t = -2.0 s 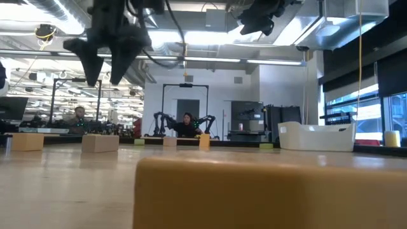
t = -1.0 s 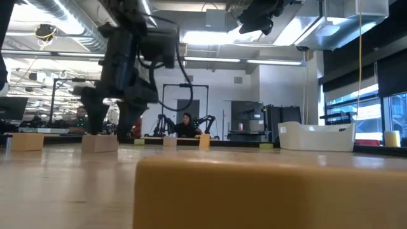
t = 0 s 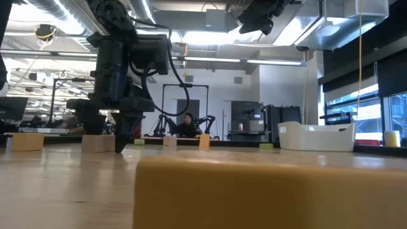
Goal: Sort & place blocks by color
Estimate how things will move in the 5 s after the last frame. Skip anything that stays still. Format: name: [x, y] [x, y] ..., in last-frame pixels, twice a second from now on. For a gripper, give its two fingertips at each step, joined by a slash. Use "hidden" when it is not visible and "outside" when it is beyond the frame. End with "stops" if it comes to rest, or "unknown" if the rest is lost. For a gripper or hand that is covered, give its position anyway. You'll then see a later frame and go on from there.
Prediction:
tan wooden block: [100, 143] [103, 143] [135, 99] [168, 55] [178, 27] [178, 17] [183, 18] [189, 14] [188, 13] [191, 20] [214, 43]
robot's left gripper: [91, 150]/[115, 154] [102, 151]/[110, 152] [141, 123]/[144, 119] [177, 60]/[177, 50] [188, 24]/[185, 12] [188, 21]/[185, 10] [193, 20]/[190, 8] [202, 13]/[200, 0] [201, 13]/outside [190, 30]/[186, 9] [172, 67]/[171, 54]
robot's right gripper: [240, 23]/[239, 32] [240, 23]/[239, 33] [240, 23]/[239, 32] [240, 22]/[239, 32] [233, 20]/[231, 27] [202, 19]/[198, 21] [200, 10]/[194, 11] [200, 11]/[192, 12] [197, 12]/[191, 13] [199, 17]/[193, 18] [210, 40]/[209, 41]

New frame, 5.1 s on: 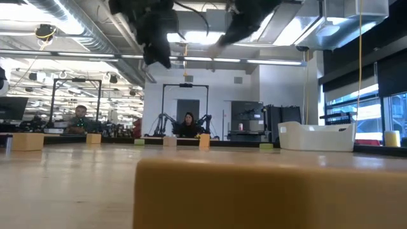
tan wooden block: [218, 48] [280, 90] [299, 115] hidden hidden hidden hidden hidden hidden hidden hidden
robot's left gripper: [170, 67]/[170, 56] [164, 56]/[165, 48] [164, 55]/[165, 47] [164, 56]/[165, 47] [150, 65]/[154, 59] [70, 64]/[83, 64] [29, 104]/[43, 108] [23, 132]/[38, 136] [17, 142]/[33, 147] [19, 142]/[27, 144] outside
robot's right gripper: [220, 45]/[221, 46] [280, 87]/[285, 85] [299, 119]/[305, 117] [298, 131]/[306, 129] [284, 112]/[295, 111] [267, 59]/[278, 63] [262, 36]/[272, 43] [260, 34]/[269, 41] stops

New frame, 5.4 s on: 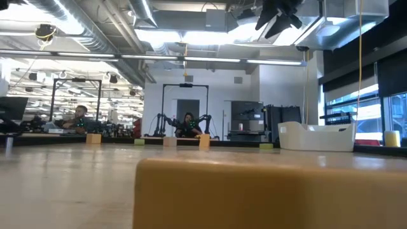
robot's left gripper: outside outside outside outside outside outside outside [188, 20]/outside [210, 31]/outside [226, 80]/[193, 6] [237, 122]/[205, 62]
robot's right gripper: [256, 31]/[265, 38] [252, 19]/[256, 30] [253, 9]/[253, 23] outside/[256, 11] outside outside outside outside outside stops

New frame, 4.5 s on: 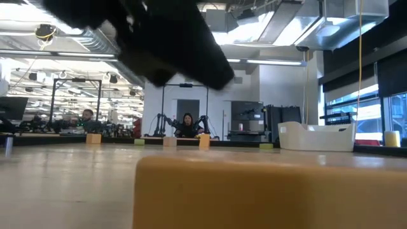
orange block: [270, 196] [270, 196] [273, 196] [285, 194] [285, 191] [277, 182] hidden hidden hidden hidden hidden
robot's left gripper: [226, 80]/[193, 6] [237, 122]/[205, 62] [235, 194]/[190, 199] [235, 194]/[215, 201] [233, 215]/outside outside [163, 114]/[153, 98] outside outside outside outside

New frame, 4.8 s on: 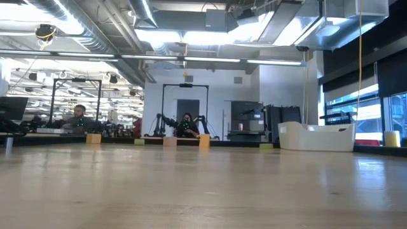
orange block: [93, 139] [93, 139] [93, 139] [93, 139] [93, 139] [93, 139] [93, 139] [93, 139] [93, 139] [95, 139] [104, 139]
robot's left gripper: outside outside [42, 11]/[51, 2] [82, 42]/[97, 40] [100, 75]/[113, 77] [94, 107]/[103, 109] [94, 121]/[104, 123] [94, 126]/[105, 127] [95, 129]/[106, 131] [99, 133]/[111, 132] [113, 133]/[124, 130]
robot's right gripper: outside outside [226, 3]/[235, 20] [225, 28]/[236, 39] [224, 47]/[232, 56] [228, 52]/[236, 59] [227, 51]/[236, 58] [225, 48]/[234, 56] stops

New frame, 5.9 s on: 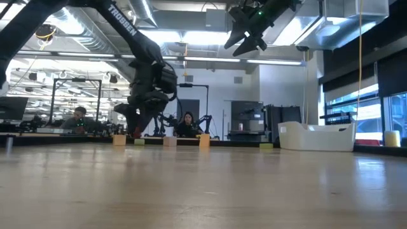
orange block: [120, 140] [120, 140] [120, 140] [120, 140] [120, 140] [120, 135] [122, 126] [123, 117] hidden hidden hidden
robot's left gripper: [132, 133]/[141, 131] [123, 132]/[130, 133] [121, 131]/[127, 133] [117, 134]/[122, 136] [117, 134]/[122, 136] [123, 136]/[128, 137] [125, 143]/[130, 145] [122, 135]/[124, 136] [109, 77]/[112, 76] [30, 23]/[34, 18] outside
robot's right gripper: [225, 49]/[234, 56] [225, 49]/[234, 56] [226, 49]/[234, 56] [225, 49]/[234, 56] [225, 49]/[234, 55] [225, 49]/[234, 55] [225, 49]/[234, 55] [225, 49]/[234, 55] [225, 35]/[225, 46] [238, 3]/[227, 19] [237, 1]/[225, 19]

